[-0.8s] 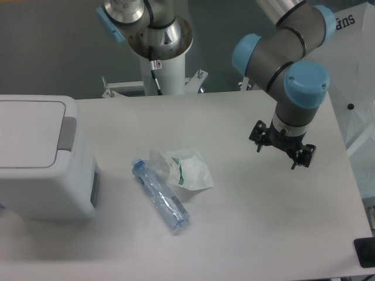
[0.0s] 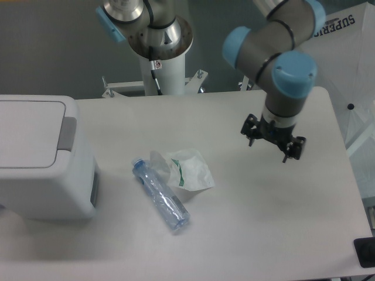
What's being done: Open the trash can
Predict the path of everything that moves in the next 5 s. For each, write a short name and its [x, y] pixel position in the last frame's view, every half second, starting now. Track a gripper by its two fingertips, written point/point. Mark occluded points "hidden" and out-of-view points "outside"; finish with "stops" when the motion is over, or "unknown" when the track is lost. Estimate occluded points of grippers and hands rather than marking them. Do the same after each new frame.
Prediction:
gripper: [283, 159]/[252, 144] [265, 157]/[233, 146] [211, 166]/[173, 154] [165, 167]/[124, 153] [134, 158]/[90, 147] [125, 149]/[82, 137] [110, 148]/[67, 135] [111, 149]/[69, 136] [111, 148]/[69, 136] [113, 148]/[69, 135] [149, 153]/[104, 142]

